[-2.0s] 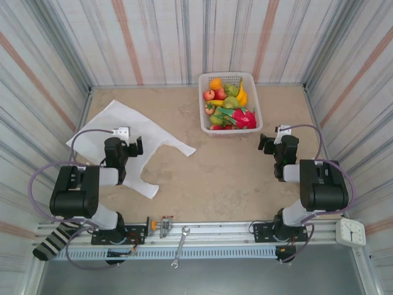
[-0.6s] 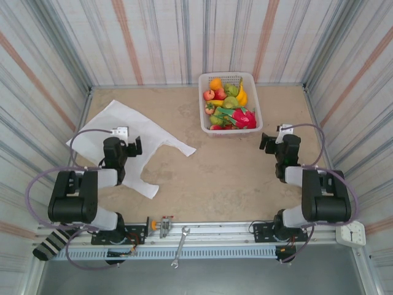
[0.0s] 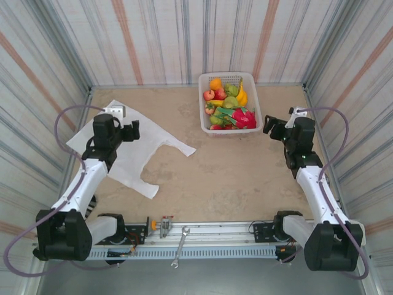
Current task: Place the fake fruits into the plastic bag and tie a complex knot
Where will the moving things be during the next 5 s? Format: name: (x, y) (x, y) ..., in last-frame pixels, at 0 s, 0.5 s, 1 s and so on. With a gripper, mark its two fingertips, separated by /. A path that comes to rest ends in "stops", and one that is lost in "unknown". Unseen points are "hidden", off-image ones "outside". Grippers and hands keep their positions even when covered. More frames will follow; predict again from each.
white plastic bag: (125, 143) (125, 143) (125, 143) (124, 142) (121, 141) (125, 142) (137, 144) (144, 144) (147, 143) (154, 143) (162, 143)
robot's left gripper: (118, 123)/(138, 122) (123, 140)/(142, 142) (139, 151)/(153, 155) (142, 149)/(153, 152) (146, 149)/(147, 149) (143, 136)/(143, 136) (148, 125)/(148, 125) (156, 123)/(156, 123) (156, 122)/(157, 122) (154, 122)/(154, 122) (158, 128)/(170, 126)
robot's right gripper: (266, 117)/(287, 122) (259, 121)/(278, 126) (259, 123)/(278, 128) (259, 124)/(279, 129) (260, 124)/(279, 129) (254, 125)/(272, 130) (214, 140)/(228, 142) (186, 146)/(198, 147) (172, 134)/(182, 135) (177, 122)/(177, 122) (188, 119)/(188, 119)

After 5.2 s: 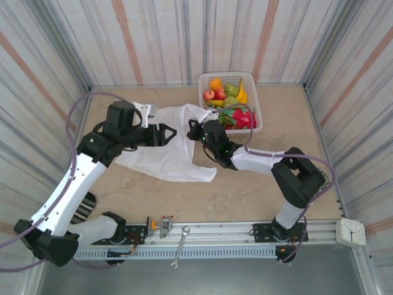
white plastic bag: (165, 143) (174, 146) (178, 146) (175, 144) (168, 144) (164, 143) (166, 141) (167, 139) (168, 135) (173, 131) (176, 130)
robot's left gripper: (161, 133)/(175, 133) (174, 150)/(190, 149) (176, 150)/(192, 150) (172, 139)/(184, 139) (162, 130)/(163, 130) (151, 123)/(151, 123) (159, 124)/(159, 123) (160, 117)/(161, 117) (157, 115)/(157, 114) (141, 104)/(141, 104) (150, 106)/(150, 106)
robot's right gripper: (190, 121)/(190, 121) (191, 121)/(191, 121) (191, 121)/(191, 121) (192, 122)/(192, 122) (202, 125)/(202, 125) (200, 130)/(200, 130) (200, 128)/(210, 130) (201, 136)/(206, 139) (208, 141)/(208, 141) (223, 141)/(223, 141) (220, 140)/(223, 140)

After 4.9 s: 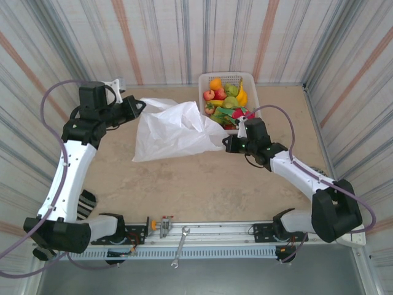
white plastic bag: (175, 131) (180, 129) (183, 132) (188, 134) stops
red dragon fruit with green leaves: (239, 118) (239, 118) (239, 118) (239, 118) (239, 118) (239, 118) (240, 118) (241, 117) (242, 116) (250, 102) (255, 108)
robot's left gripper: (145, 105)/(145, 105) (163, 108)/(163, 108) (160, 109)/(160, 109) (159, 117)/(159, 116) (157, 114)/(157, 114) stops
robot's right gripper: (223, 141)/(224, 141) (206, 141)/(223, 131) (222, 133)/(239, 124) (241, 122)/(257, 120) (242, 118)/(260, 110) (237, 122)/(249, 106) (236, 125)/(247, 110) (235, 126)/(244, 112) (236, 124)/(246, 110) (240, 109)/(255, 96) (243, 113)/(261, 104)

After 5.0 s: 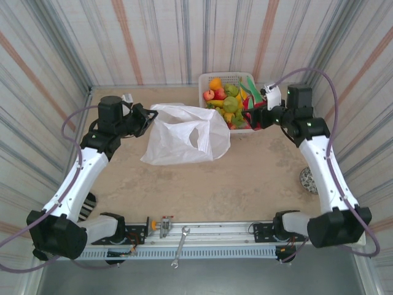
red dragon fruit with green leaves: (255, 108) (233, 120) (212, 131) (198, 128) (195, 128) (192, 138) (188, 149) (185, 160) stops
robot's left gripper: (157, 113)/(157, 113) (157, 113)/(157, 113) (159, 114)/(159, 114) (163, 115)/(163, 115) (171, 114)/(171, 114) (174, 113)/(174, 113) (173, 114)/(173, 114) (173, 115)/(173, 115) (169, 118)/(169, 118) stops
robot's right gripper: (243, 113)/(261, 104) (223, 132)/(237, 122) (201, 137)/(213, 127) (188, 136)/(199, 125) (185, 138)/(196, 127) (184, 141)/(195, 131) (185, 143)/(197, 132) (186, 143)/(198, 132) (194, 139)/(206, 131) (194, 144)/(200, 140) (204, 160)/(210, 155)

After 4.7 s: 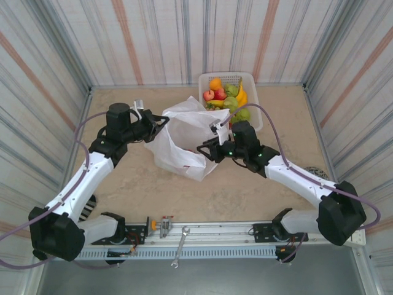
round green fruit: (230, 104) (230, 104) (230, 104) (230, 104) (230, 104) (230, 104) (230, 104) (231, 103) (233, 100) (240, 92) (248, 96)
robot's right gripper: (197, 149)/(203, 145) (208, 161)/(215, 156) (219, 160)/(233, 149) (238, 130)/(254, 128) (237, 116)/(255, 107) (230, 112)/(244, 98) (224, 106)/(235, 91) (224, 107)/(233, 95) (226, 106)/(233, 97) (232, 92)/(240, 85) (240, 92)/(251, 87)

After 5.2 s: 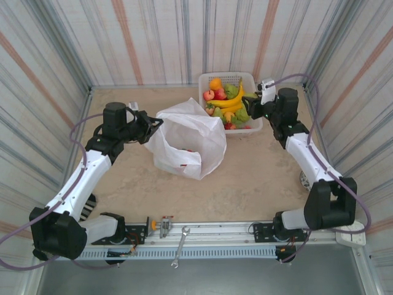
round green fruit: (251, 102) (244, 125) (229, 146) (215, 147) (202, 149) (197, 147) (194, 144) (191, 141) (181, 141) (173, 141) (173, 141)
robot's right gripper: (242, 98)/(254, 94) (236, 120)/(247, 115) (219, 144)/(229, 137) (202, 149)/(212, 143) (193, 149)/(202, 143) (185, 143)/(195, 137) (183, 140)/(193, 133) (182, 137)/(195, 129) (181, 138)/(196, 128) (182, 137)/(198, 127) (187, 137)/(205, 127)

